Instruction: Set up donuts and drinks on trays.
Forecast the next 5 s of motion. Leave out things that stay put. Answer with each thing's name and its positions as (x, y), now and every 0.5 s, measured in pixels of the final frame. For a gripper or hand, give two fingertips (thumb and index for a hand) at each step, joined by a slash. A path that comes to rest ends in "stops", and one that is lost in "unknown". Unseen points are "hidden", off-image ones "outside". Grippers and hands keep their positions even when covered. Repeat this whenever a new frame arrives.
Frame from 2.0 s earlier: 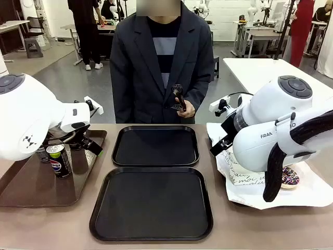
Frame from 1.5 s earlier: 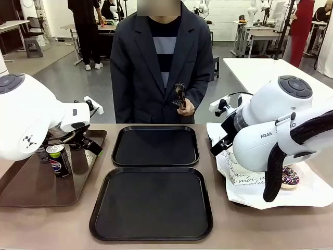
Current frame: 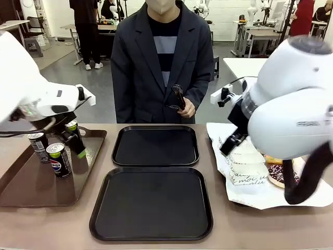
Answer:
red glazed donut: hidden (264, 141) (264, 141) (264, 141) (264, 141) (264, 141) (264, 141) (264, 141) (264, 141) (262, 139) (263, 119)
metal tongs: (177, 99) (177, 99) (177, 99) (176, 99) (176, 99) (176, 100) (186, 101) (244, 105) (284, 117) (281, 120) (275, 112)
hand on the right: (181, 98)/(178, 112) (181, 98)/(178, 113) (180, 98)/(177, 113) (180, 98)/(177, 113) (179, 98)/(177, 113) (180, 99)/(178, 113) (189, 100)/(188, 114) (246, 98)/(254, 108) (285, 106)/(295, 114) (285, 109)/(292, 118) (274, 104)/(282, 112)
robot's left gripper: (82, 155)/(66, 140) (49, 169)/(33, 153) (51, 152)/(36, 147) (13, 120)/(10, 133) outside outside outside outside outside outside outside
robot's right gripper: (242, 139)/(225, 154) (277, 157)/(258, 177) (286, 148)/(267, 151) outside outside outside stops

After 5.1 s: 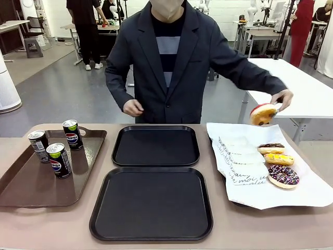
red glazed donut: (263, 115) (245, 105) (226, 95) (203, 90) (157, 103) (157, 110) (170, 154) (183, 198) (184, 204) (185, 210) (185, 213)
white paper box with script: (235, 145) (214, 135) (192, 126) (172, 119) (153, 120) (156, 119) (168, 162) (180, 207) (181, 212) (183, 217) (183, 219)
metal tongs: (273, 109) (254, 104) (235, 99) (214, 96) (183, 104) (183, 104) (190, 101) (195, 97) (187, 97) (179, 97) (173, 97)
hand on the left: (143, 109)/(141, 114) (150, 110)/(149, 115) (157, 110)/(157, 117) (159, 111)/(160, 118) (144, 110)/(142, 117) (145, 109)/(143, 116) (156, 149)/(153, 161) (166, 189)/(162, 205) outside outside outside
hand on the right: (272, 103)/(279, 110) (254, 99)/(259, 108) (237, 96)/(238, 106) (217, 94)/(216, 105) (189, 101)/(189, 107) (189, 101)/(191, 109) (191, 98)/(191, 109) (192, 96)/(189, 108) (186, 97)/(182, 109) (180, 98)/(175, 110) (176, 97)/(171, 110)
robot's left gripper: outside (47, 127)/(19, 132) (70, 143)/(43, 145) (70, 143)/(43, 145) (70, 143)/(43, 145) (65, 143)/(35, 145) (70, 144)/(41, 147) (74, 148)/(46, 151) (74, 152)/(47, 153) (73, 155)/(47, 156) (71, 157)/(47, 158)

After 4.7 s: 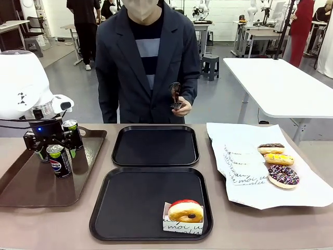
black and lime Pepsi can: (59, 161) (59, 161) (59, 161) (50, 158) (58, 159) (65, 159) (81, 161) (122, 172) (132, 177) stops
chocolate glazed donut: (271, 149) (271, 149) (271, 149) (271, 149) (270, 149) (269, 149) (268, 147) (267, 133) (260, 108) (249, 104) (240, 96)
white paper box with script: (241, 154) (241, 154) (241, 154) (241, 154) (241, 154) (241, 154) (241, 154) (241, 154) (241, 154) (239, 152) (225, 135)
metal tongs: (176, 97) (171, 96) (178, 101) (227, 113) (249, 118) (271, 122) (288, 125) (282, 118) (260, 110) (247, 110) (241, 106)
hand on the left: outside outside outside outside outside outside (127, 123)/(122, 126) outside (201, 128)/(201, 136) (225, 142)/(229, 151) (210, 127)/(215, 135)
hand on the right: (178, 98)/(173, 110) (174, 97)/(169, 110) (180, 99)/(174, 114) (229, 106)/(235, 115) (251, 111)/(257, 120) (273, 115)/(279, 125) (290, 118)/(297, 127) (283, 110)/(291, 117) (255, 107)/(259, 116) (244, 109)/(242, 118) (240, 106)/(238, 115)
robot's left gripper: (73, 156)/(46, 157) (68, 158)/(52, 159) (65, 159)/(55, 159) (62, 156)/(45, 157) (48, 138)/(28, 140) (50, 143)/(31, 145) (96, 162)/(78, 157) (138, 171)/(122, 164) (142, 178)/(128, 171) (146, 178)/(127, 169) (147, 170)/(124, 160)

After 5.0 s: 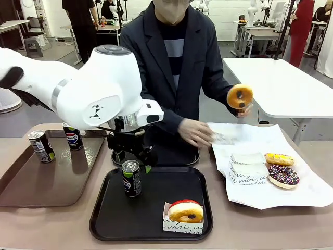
chocolate glazed donut: (240, 96) (193, 104) (156, 112) (160, 118) (177, 140) (180, 148) stops
white paper box with script: (225, 135) (186, 128) (156, 123) (160, 124) (175, 146) (179, 153) stops
metal tongs: (241, 106) (209, 107) (184, 106) (189, 94) (197, 93) (197, 93) (193, 92) (188, 90) (202, 95) (245, 108) (287, 122)
hand on the left: (210, 127)/(215, 135) (174, 118)/(176, 127) (146, 112)/(145, 120) (148, 115)/(148, 123) (163, 136)/(164, 145) (161, 135)/(158, 142) outside outside outside outside outside
hand on the right: (240, 106)/(238, 115) (211, 104)/(210, 112) (189, 102)/(189, 109) (193, 97)/(191, 107) (196, 94)/(194, 105) (194, 94)/(193, 106) (190, 93)/(189, 105) (185, 93)/(185, 105) (199, 96)/(201, 108) (243, 105)/(248, 117) (286, 114)/(295, 126)
robot's left gripper: (147, 170)/(124, 160) (125, 160)/(99, 150) (88, 161)/(60, 153) (91, 164)/(63, 155) (71, 138)/(43, 136) (31, 122)/(1, 127) (30, 121)/(0, 125) (30, 121)/(0, 125) (36, 123)/(8, 125) (47, 124)/(21, 125) (49, 129)/(23, 131)

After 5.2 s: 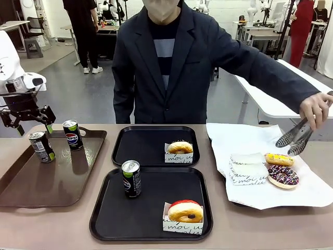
black and lime Pepsi can: (42, 146) (42, 146) (42, 146) (41, 147) (41, 147) (38, 147) (30, 147) (23, 147) (21, 146) (48, 143) (75, 141)
yellow glazed donut: (279, 159) (279, 159) (273, 142) (261, 126) (249, 111) (234, 99) (206, 97) (178, 96) (157, 97) (164, 109) (170, 122)
white paper box with script: (246, 163) (246, 163) (246, 163) (246, 163) (245, 163) (239, 159) (207, 144) (175, 129) (151, 118) (160, 124) (169, 129)
metal tongs: (304, 127) (302, 139) (293, 124) (272, 119) (251, 113) (230, 108) (213, 104) (196, 100) (184, 97) (191, 95) (199, 92)
hand on the left: outside outside (131, 113)/(129, 117) (168, 126)/(165, 132) (204, 140)/(201, 148) (227, 148)/(224, 157) (197, 133)/(194, 142) (166, 118)/(164, 127) (143, 108)/(142, 116) (151, 114)/(151, 122) (159, 121)/(159, 127)
hand on the right: (303, 117)/(313, 129) (304, 131)/(310, 143) (296, 114)/(305, 122) (272, 112)/(279, 120) (249, 109)/(253, 118) (227, 107)/(228, 116) (212, 103)/(213, 111) (197, 99)/(198, 106) (186, 95)/(187, 102) (190, 94)/(193, 103) (195, 93)/(199, 103)
robot's left gripper: (50, 133)/(24, 135) (51, 136)/(26, 139) (52, 142)/(28, 144) (47, 146)/(36, 147) (44, 146)/(39, 146) (47, 145)/(31, 146) (31, 139)/(13, 140) (25, 142)/(7, 143) (29, 140)/(11, 141) (74, 125)/(59, 123) (110, 133)/(98, 131)

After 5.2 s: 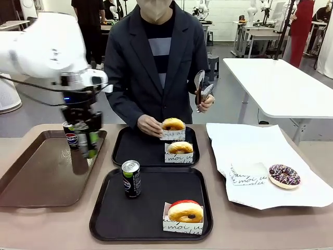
black and lime Pepsi can: (86, 140) (54, 151) (29, 161) (29, 161) (40, 156) (66, 145) (82, 140) (83, 139) (97, 132) (125, 122) (133, 131)
yellow glazed donut: (173, 127) (176, 130) (178, 132) stops
white paper box with script: (172, 132) (175, 135) (177, 137) stops
white paper box with script: (249, 174) (249, 174) (249, 174) (249, 174) (249, 174) (249, 174) (246, 173) (221, 156) (162, 108) (151, 102) (152, 102)
metal tongs: (202, 91) (198, 89) (193, 87) (188, 87) (196, 88) (213, 90) (223, 95) (236, 109) (252, 129) (268, 146) (273, 152)
hand on the left: (162, 124)/(163, 130) (142, 123)/(139, 127) (125, 122)/(120, 124) (122, 123)/(118, 125) (139, 118)/(136, 120) (174, 109)/(173, 116) (237, 165)/(233, 173) (221, 146)/(220, 154) (148, 100)/(154, 109) (141, 96)/(146, 104) (144, 99)/(148, 105)
hand on the right: (197, 93)/(201, 103) (193, 91)/(196, 101) (188, 89)/(192, 100) (184, 89)/(188, 99) (191, 91)/(195, 100) (206, 92)/(210, 102) (214, 96)/(219, 104) (223, 107)/(230, 115) (237, 120)/(248, 129) (252, 133)/(265, 138) (258, 139)/(270, 145)
robot's left gripper: (95, 140)/(82, 137) (35, 157)/(23, 153) (38, 160)/(26, 155) (38, 160)/(26, 155) (42, 158)/(29, 153) (75, 144)/(63, 139) (89, 140)/(77, 136) (89, 140)/(77, 136) (105, 129)/(94, 125) (134, 122)/(124, 118) (140, 132)/(130, 127)

